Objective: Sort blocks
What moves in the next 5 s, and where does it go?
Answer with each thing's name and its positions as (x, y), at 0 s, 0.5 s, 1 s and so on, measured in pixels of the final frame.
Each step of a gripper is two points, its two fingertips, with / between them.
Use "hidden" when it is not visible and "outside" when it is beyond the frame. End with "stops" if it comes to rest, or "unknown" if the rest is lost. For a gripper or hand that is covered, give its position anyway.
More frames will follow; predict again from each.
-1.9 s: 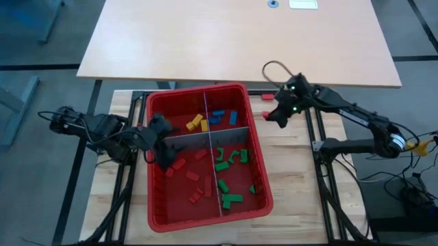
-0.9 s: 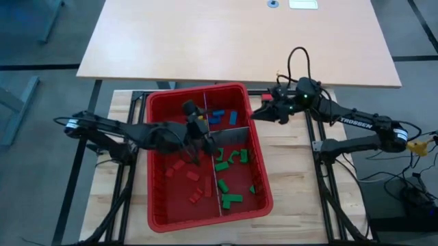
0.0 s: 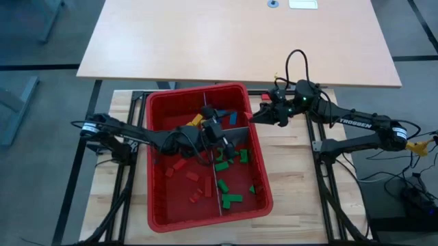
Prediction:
small red block: (248, 116) (246, 120) (244, 124) (242, 126) (241, 128) (210, 136) (180, 167) (182, 172) (191, 191) stops
left gripper: (232, 112)/(241, 141) (238, 114)/(245, 138) (245, 116)/(250, 135) (246, 120)/(249, 132) (244, 124)/(246, 131) (213, 133)/(214, 139) (183, 165)/(183, 171) (183, 161)/(186, 172) (182, 158)/(186, 171) (179, 155)/(183, 169) (176, 152)/(181, 167)
right gripper: (251, 117)/(248, 122) (249, 120)/(247, 125) (247, 124)/(245, 129) (245, 125)/(244, 131) (242, 122)/(244, 131) (245, 120)/(245, 125) (246, 104)/(246, 108) (252, 97)/(252, 101) (266, 95)/(267, 100) (261, 94)/(263, 98) (258, 91)/(260, 94)

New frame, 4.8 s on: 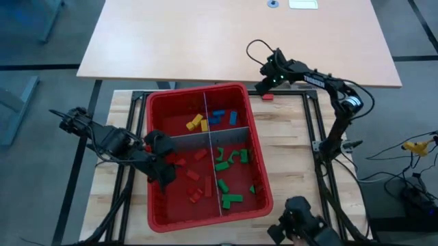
long red block: (268, 97) (268, 97) (268, 97) (269, 99) (270, 102) (270, 107) (270, 109) (270, 109) (270, 109) (270, 109) (270, 113)
right gripper: (257, 90)/(259, 94) (258, 91)/(260, 95) (259, 93)/(261, 96) (261, 95)/(263, 99) (265, 98)/(267, 101) (269, 101)/(271, 104) (270, 103)/(274, 106) (270, 103)/(274, 108) (269, 103)/(275, 109) (266, 105)/(272, 112) (267, 110)/(272, 116)

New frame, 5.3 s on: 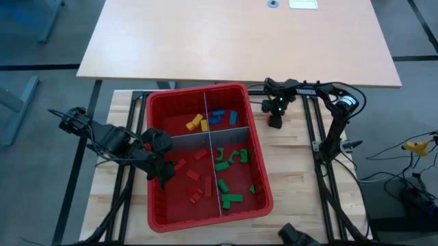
long red block: (270, 119) hidden hidden hidden (267, 97) (250, 109) (235, 117) (226, 119) (223, 120) (222, 120) (219, 120)
left gripper: (174, 149)/(179, 163) (174, 149)/(179, 163) (182, 141)/(187, 156) (189, 133)/(195, 150) (197, 125)/(204, 144) (207, 123)/(211, 140) (214, 124)/(217, 140) (219, 125)/(221, 141) (222, 121)/(223, 135) (221, 118)/(223, 130) (222, 117)/(223, 128)
right gripper: (268, 116)/(273, 120) (271, 122)/(275, 125) (269, 113)/(271, 117) (268, 104)/(268, 109) (266, 95)/(264, 100) (250, 107)/(247, 113) (235, 115)/(233, 121) (226, 116)/(224, 123) (224, 117)/(222, 123) (223, 117)/(220, 123) (221, 118)/(218, 124)

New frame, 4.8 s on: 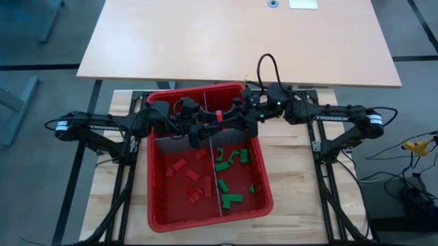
long red block: (220, 120) (219, 120) (220, 118) (218, 118) (213, 123) (190, 151) (201, 181) (205, 187) stops
left gripper: (221, 117)/(223, 128) (222, 116)/(224, 128) (224, 118)/(225, 125) (223, 119)/(224, 126) (215, 122)/(216, 128) (191, 147)/(190, 155) (182, 152)/(183, 168) (175, 141)/(178, 156) (165, 129)/(166, 143) (157, 122)/(156, 137) (151, 124)/(150, 137)
right gripper: (221, 118)/(218, 124) (220, 118)/(218, 124) (221, 115)/(219, 122) (219, 113)/(218, 126) (216, 115)/(218, 127) (218, 106)/(219, 115) (218, 106)/(220, 114) (224, 121)/(224, 128) (234, 141)/(234, 147) (243, 155)/(244, 161) (249, 159)/(250, 165)

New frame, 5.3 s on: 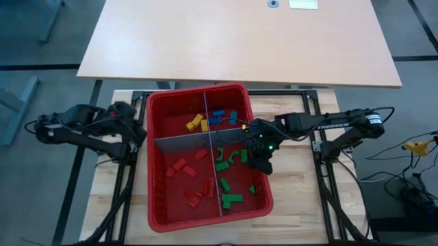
small red block: (189, 194) (189, 194) (189, 194) (208, 193) (227, 191) (238, 188) (244, 183) (247, 180) stops
long red block: (205, 187) (205, 187) (205, 187) (224, 186) (243, 184) (254, 181) (260, 177) (264, 175) stops
red divided bin: (207, 156) (207, 156) (207, 156) (229, 155) (250, 154) (264, 151) (273, 147) (278, 145) stops
left gripper: (142, 124)/(142, 136) (139, 132)/(140, 143) (152, 143)/(153, 154) (173, 147)/(174, 158) (194, 150)/(195, 162) (203, 144)/(203, 155) (203, 131)/(203, 141) (202, 118)/(201, 126) (199, 103)/(198, 108) (211, 89)/(210, 93) (214, 87)/(213, 90)
right gripper: (249, 159)/(250, 165) (248, 159)/(250, 165) (248, 159)/(250, 165) (253, 150)/(254, 156) (257, 140)/(258, 146) (257, 134)/(258, 139) (255, 129)/(255, 133) (252, 123)/(252, 127) (248, 115)/(248, 119) stops

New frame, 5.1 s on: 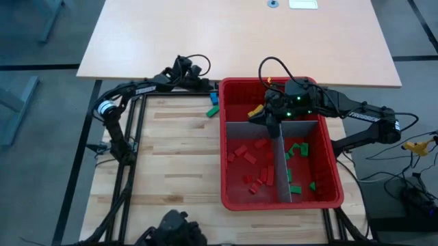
blue cube: (215, 101) (215, 101) (215, 101) (215, 102) (207, 109) (200, 112) stops
left gripper: (214, 87)/(214, 90) (216, 90)/(215, 93) (217, 92)/(215, 95) (217, 96)/(216, 98) (209, 103)/(207, 106) (210, 95)/(209, 98) (215, 91)/(214, 93) (215, 94)/(214, 96) (211, 96)/(209, 99) (212, 94)/(210, 97) (215, 91)/(213, 94)

